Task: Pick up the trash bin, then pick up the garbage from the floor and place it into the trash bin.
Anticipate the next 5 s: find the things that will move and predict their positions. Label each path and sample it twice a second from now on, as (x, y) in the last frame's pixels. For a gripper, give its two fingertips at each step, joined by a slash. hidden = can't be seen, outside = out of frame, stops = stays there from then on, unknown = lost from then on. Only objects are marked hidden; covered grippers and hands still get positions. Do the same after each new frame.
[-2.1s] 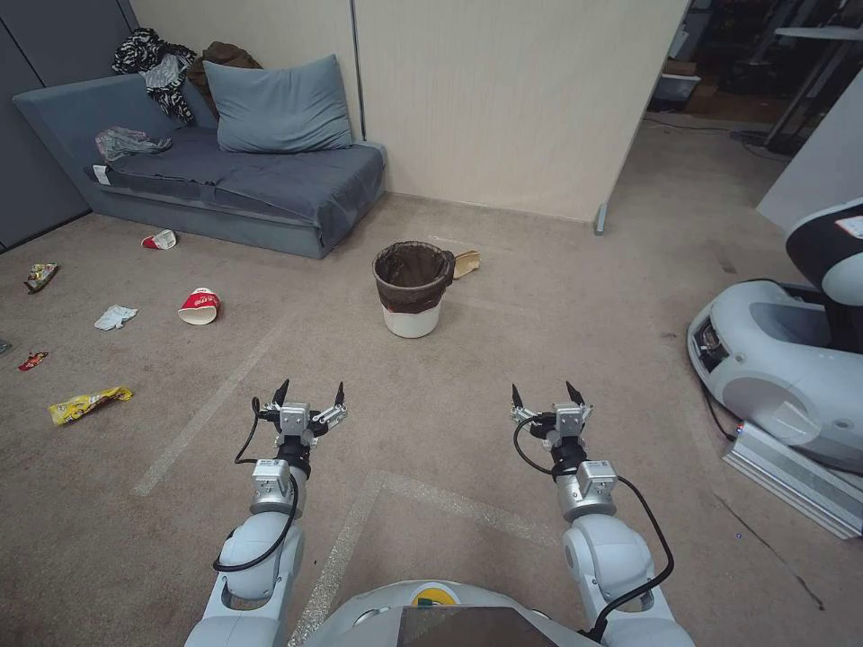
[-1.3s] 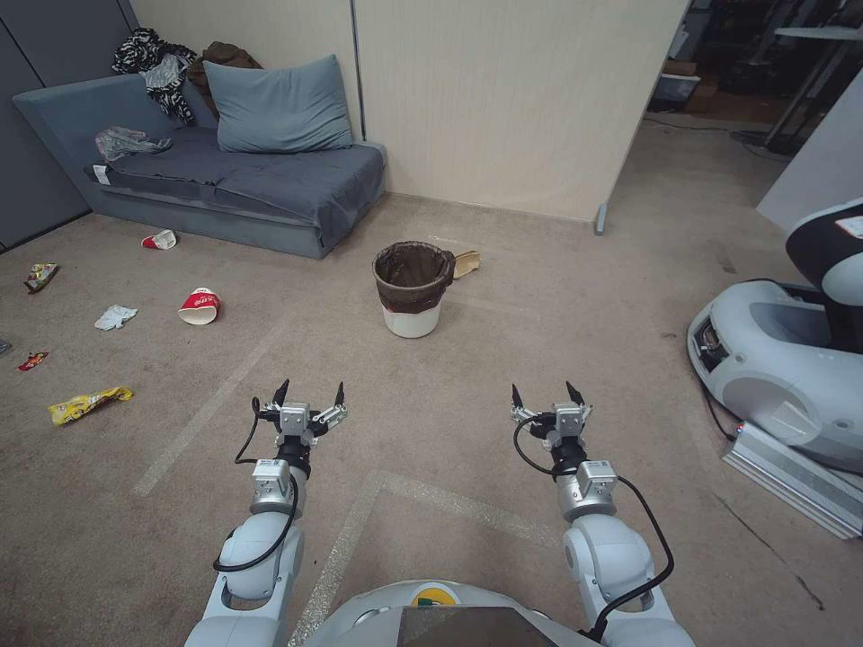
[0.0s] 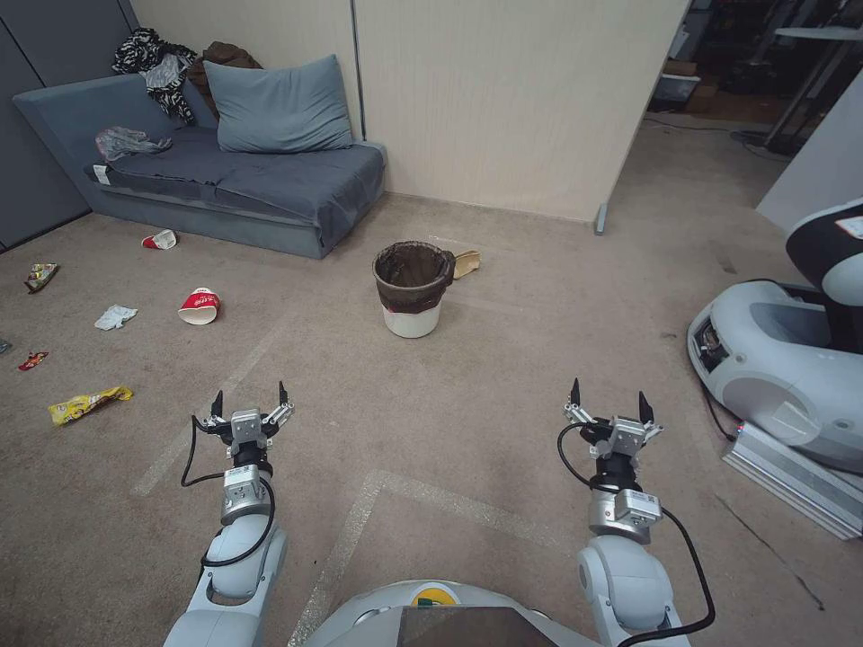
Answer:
white trash bin with dark liner: (413, 288) (413, 288) (412, 302) (410, 321) (410, 338) (410, 360) (410, 385) (410, 411) stops
crumpled brown paper bag: (464, 264) (464, 264) (465, 274) (467, 287) (468, 301) (471, 314) (473, 331) (476, 348) stops
robot's left gripper: (221, 390)/(281, 380) (224, 391)/(283, 381) (224, 391)/(284, 381) (224, 392)/(283, 382) (224, 392)/(284, 382) (224, 392)/(284, 382) (224, 390)/(283, 380) (223, 390)/(283, 380) (211, 368)/(273, 360) (237, 346)/(294, 345) (279, 328)/(328, 332)
robot's right gripper: (640, 393)/(578, 379) (638, 395)/(576, 383) (638, 394)/(576, 382) (638, 394)/(576, 381) (636, 394)/(575, 381) (636, 394)/(574, 381) (634, 393)/(573, 381) (635, 392)/(573, 379) (635, 394)/(573, 381) (630, 398)/(570, 385) (618, 392)/(561, 381)

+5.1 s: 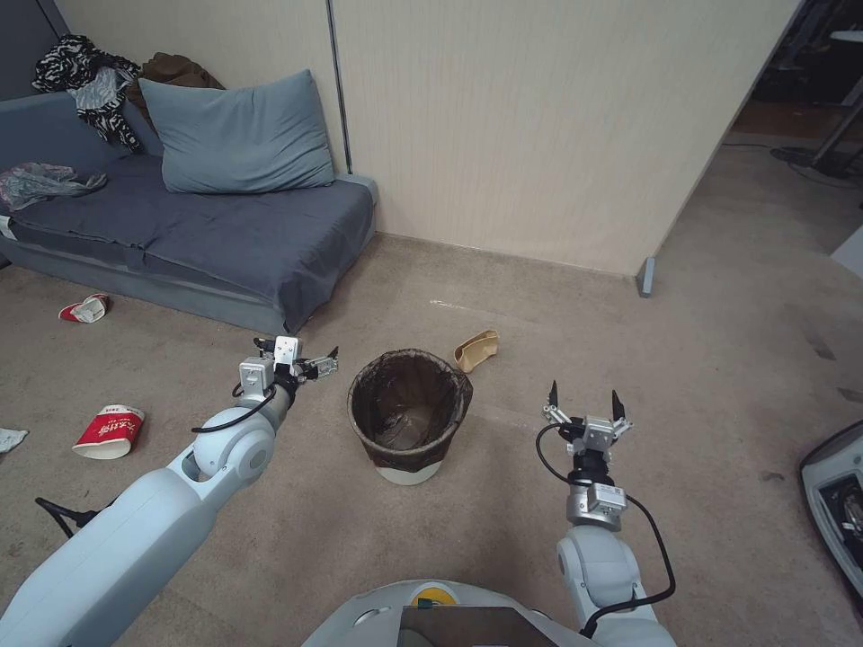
white trash bin with dark liner: (410, 417) (410, 417) (410, 417) (410, 417) (410, 417) (410, 417) (410, 413) (410, 409) (409, 394) (409, 376) (399, 385)
robot's left gripper: (285, 333)/(333, 337) (317, 349)/(360, 354) (336, 362)/(378, 368) (345, 377)/(386, 380) (352, 380)/(390, 382) (364, 384)/(383, 384) (368, 389)/(369, 389) (366, 390)/(368, 390) (360, 365)/(361, 365) (360, 345)/(361, 345) (343, 367)/(343, 367)
robot's right gripper: (616, 393)/(559, 382) (606, 390)/(550, 380) (608, 389)/(551, 379) (607, 388)/(551, 378) (608, 388)/(551, 377) (608, 387)/(552, 376) (609, 387)/(553, 376) (609, 387)/(553, 375) (614, 383)/(558, 371) (636, 387)/(577, 372) (639, 384)/(579, 369)

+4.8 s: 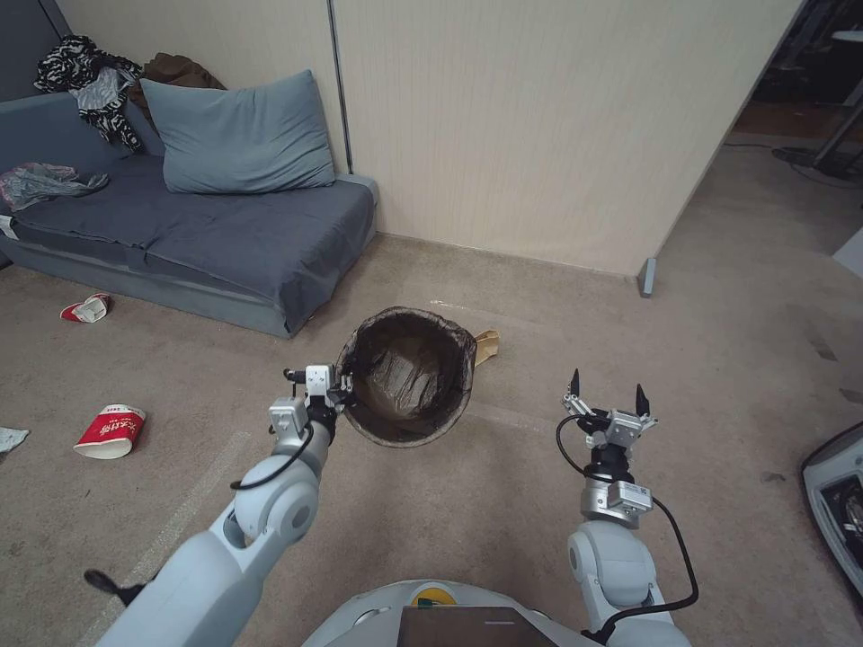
white trash bin with dark liner: (406, 376) (390, 398) (387, 421) (392, 434) (391, 432) (391, 429) (390, 426) (386, 425) (386, 427) (379, 422) (376, 421)
crumpled brown paper bag: (476, 352) (476, 352) (476, 352) (476, 352) (478, 360) (483, 379) (488, 411) stops
robot's left gripper: (354, 356)/(355, 356) (338, 380)/(338, 380) (334, 393)/(334, 393) (333, 409)/(333, 409) (337, 419)/(337, 419) (336, 415)/(336, 415) (335, 413)/(335, 413) (331, 410)/(331, 410) (330, 410)/(330, 410) (324, 410)/(325, 410) (322, 407)/(322, 407)
robot's right gripper: (638, 385)/(578, 370) (639, 382)/(579, 368) (640, 382)/(580, 367) (641, 382)/(581, 368) (637, 381)/(577, 367) (637, 379)/(577, 366) (636, 378)/(576, 365) (629, 381)/(571, 368) (615, 381)/(562, 368) (555, 383)/(514, 366) (517, 397)/(483, 374)

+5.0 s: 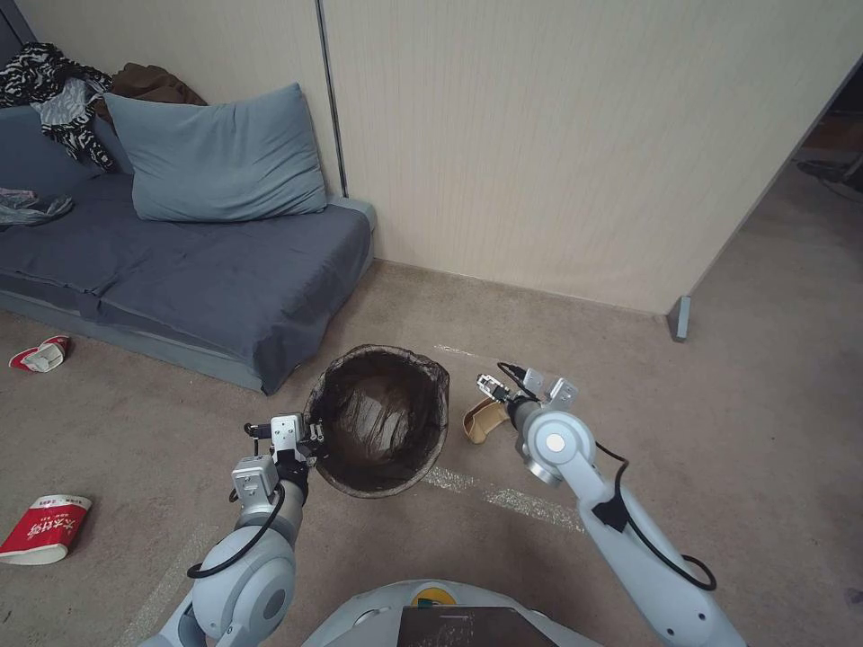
white trash bin with dark liner: (376, 421) (377, 418) (378, 417) (380, 416) (379, 415) (377, 413) (375, 411) (376, 411) (379, 416) (387, 424) (394, 430)
crumpled brown paper bag: (488, 415) (488, 415) (488, 415) (488, 415) (488, 415) (488, 415) hidden hidden hidden (526, 305) (536, 270)
robot's left gripper: (322, 407)/(322, 407) (321, 405)/(322, 405) (321, 403)/(322, 403) (323, 402)/(323, 402) (323, 402)/(323, 402) (321, 401)/(322, 401) (320, 399)/(320, 398) (319, 398)/(319, 398) (323, 401)/(323, 401) (331, 408)/(331, 408) (339, 416)/(339, 416)
robot's right gripper: (517, 397)/(483, 374) (503, 400)/(470, 376) (503, 403)/(470, 380) (498, 398)/(466, 377) (501, 399)/(469, 378) (510, 411)/(477, 391) (507, 420)/(479, 406) (498, 419)/(488, 414) (494, 411)/(494, 411) (510, 338)/(510, 338) (540, 270)/(540, 269)

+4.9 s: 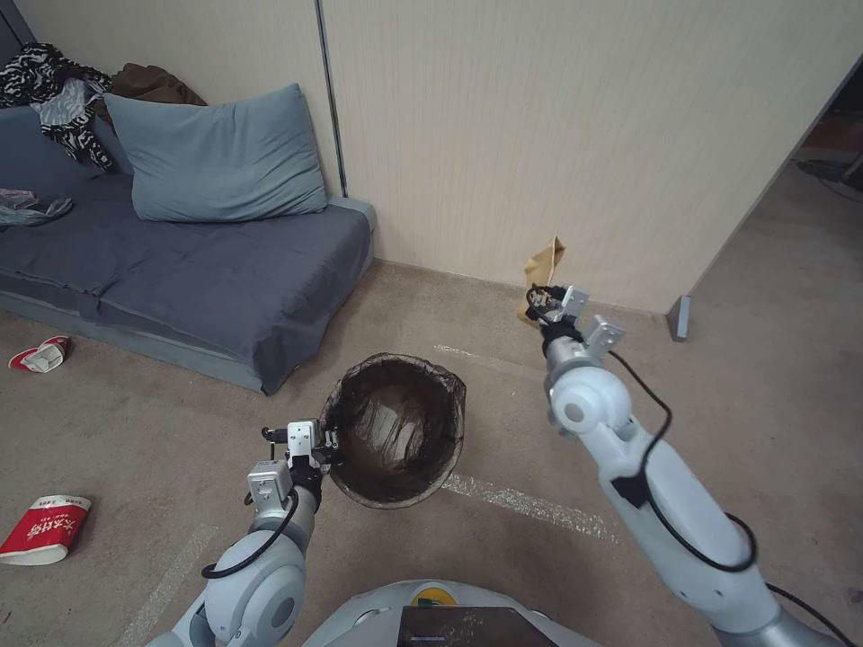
crumpled brown paper bag: (541, 280) (515, 229) (445, 284) (425, 323) (405, 361) (388, 398) (384, 428) (382, 435) (379, 431) (376, 428) (373, 425)
robot's left gripper: (337, 414)/(337, 414) (339, 414)/(339, 414) (340, 411)/(340, 411) (339, 411)/(339, 411) (339, 409)/(339, 409) (339, 408)/(340, 408) (340, 408)/(340, 408) (338, 406)/(339, 406) (335, 404)/(336, 404) (333, 401)/(333, 401) (330, 398)/(330, 398)
robot's right gripper: (538, 282)/(538, 282) (513, 241)/(513, 241) (448, 303)/(448, 303) (405, 372)/(405, 372) (389, 405)/(389, 405) (394, 400)/(386, 410) (405, 388)/(374, 423) (478, 308)/(428, 338) (587, 290)/(528, 299) (627, 313)/(563, 315) (636, 368)/(572, 366)

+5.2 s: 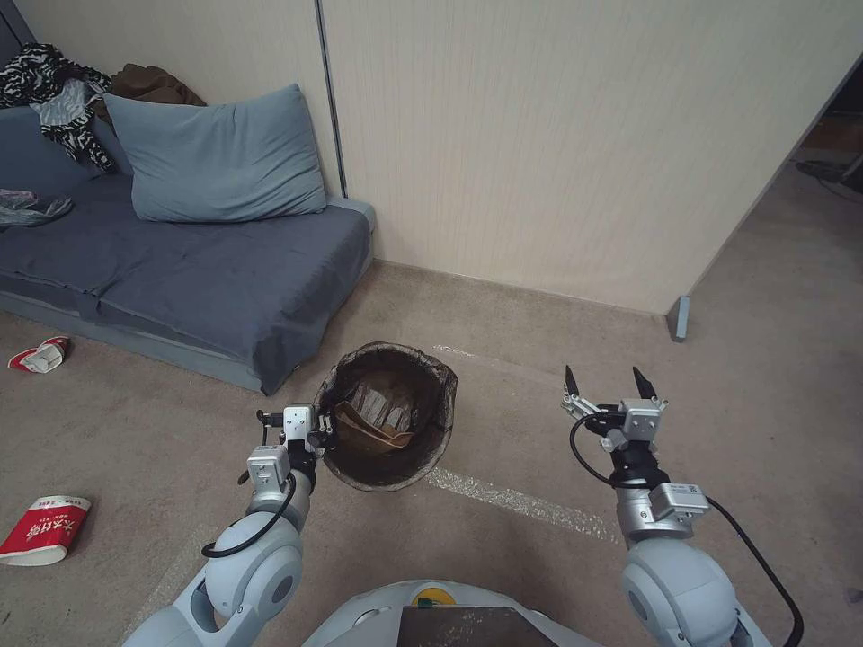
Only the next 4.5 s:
robot's right gripper: (633, 369)/(569, 367) (626, 370)/(563, 367) (623, 366)/(560, 364) (619, 364)/(557, 362) (613, 364)/(551, 363) (610, 365)/(549, 363) (608, 365)/(547, 363) (608, 365)/(547, 363) stops

